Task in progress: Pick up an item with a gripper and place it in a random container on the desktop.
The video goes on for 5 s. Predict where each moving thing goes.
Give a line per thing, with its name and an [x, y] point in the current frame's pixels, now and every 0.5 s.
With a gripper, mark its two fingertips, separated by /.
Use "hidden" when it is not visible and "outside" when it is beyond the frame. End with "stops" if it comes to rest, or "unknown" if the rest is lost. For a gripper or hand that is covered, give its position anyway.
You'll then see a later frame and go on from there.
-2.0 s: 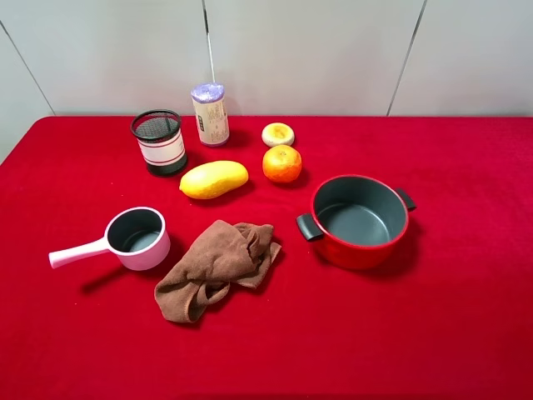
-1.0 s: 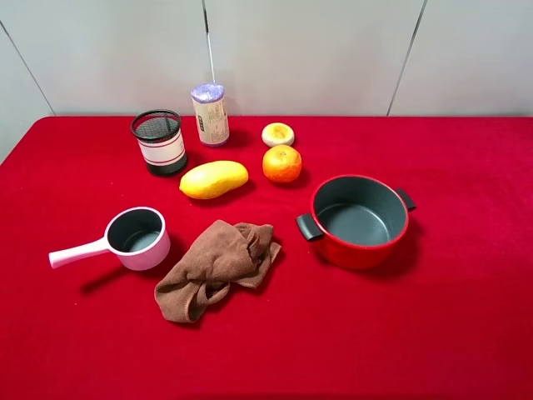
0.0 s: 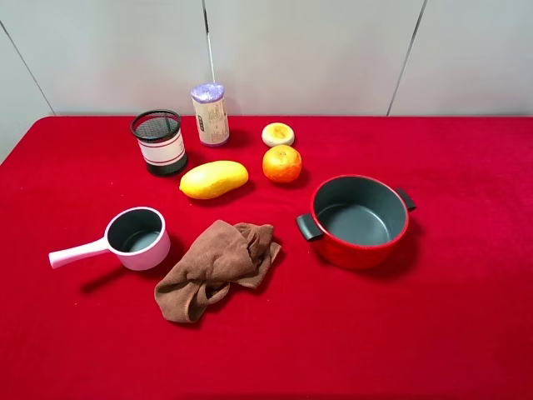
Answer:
black robot gripper: outside outside outside outside [504, 140]/[531, 118] [454, 105]/[499, 80] [382, 55]/[446, 29] [346, 46]/[402, 22] [302, 50]/[349, 28] [282, 70]/[325, 51] [272, 89]/[312, 71]

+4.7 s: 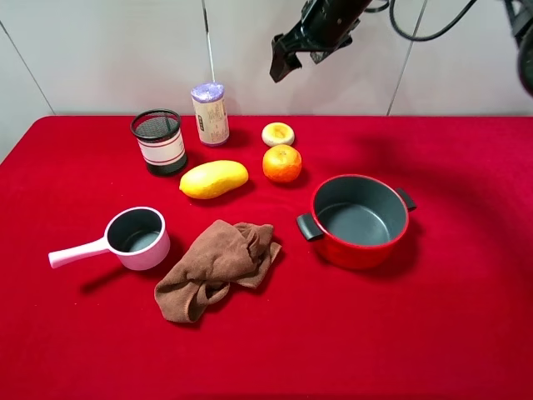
small round cream pastry with golden top: [278, 135] [278, 135] [278, 135] [278, 135] [278, 135] [278, 135] [279, 135] [279, 136] [281, 135] [280, 132] [279, 119]
black robot gripper: [274, 79]/[316, 61] [270, 97]/[309, 78] [267, 112]/[305, 93] [266, 124]/[302, 106] [266, 136]/[300, 117] [266, 144]/[297, 126] [269, 143]/[292, 130] [273, 142]/[287, 132] [280, 138]/[284, 132] [279, 135]/[284, 130] [278, 121]/[282, 116]

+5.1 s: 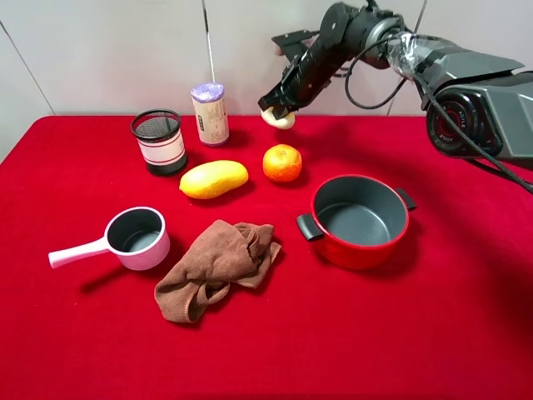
small round cream pastry with golden top: [278, 116] [263, 98] [246, 81] [213, 72] [162, 64] [133, 55] [128, 66] [128, 78] [134, 93] [143, 109] [148, 110]
black robot gripper: [277, 118]/[281, 112] [262, 100]/[267, 95] [245, 83]/[250, 77] [212, 75]/[217, 69] [160, 69]/[166, 60] [130, 63]/[137, 51] [123, 74]/[131, 62] [122, 87]/[130, 75] [128, 102]/[137, 89] [137, 119]/[147, 106] [137, 125]/[154, 105]

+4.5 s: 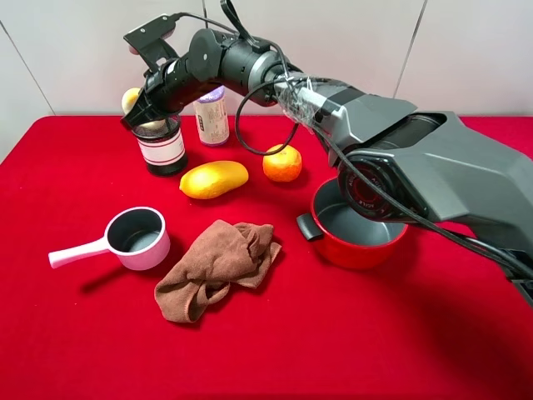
small round cream pastry with golden top: [143, 109] [147, 110] [152, 110] [156, 114] [160, 122] [162, 127] hidden hidden hidden hidden hidden
black robot gripper: [137, 119]/[147, 106] [137, 125]/[154, 105] [137, 130]/[160, 104] [136, 133]/[166, 106] [135, 134]/[170, 110] [136, 131]/[175, 107] [141, 119]/[181, 91] [145, 108]/[188, 75] [147, 71]/[199, 34] [201, 90]/[254, 44] [292, 158]/[339, 99]

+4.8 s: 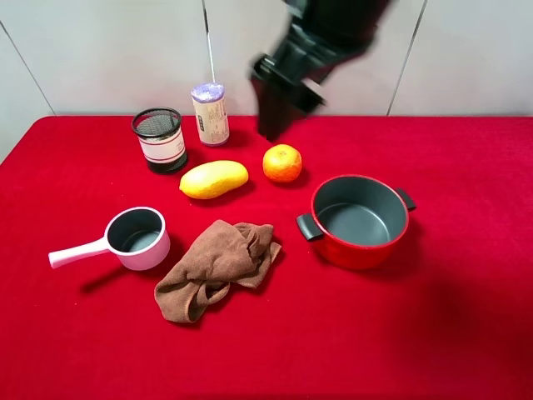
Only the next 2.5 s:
black robot gripper: [269, 138]/[317, 83] [339, 202]/[384, 132] [410, 267]/[451, 180] [474, 318]/[508, 219] [510, 314]/[528, 218] outside

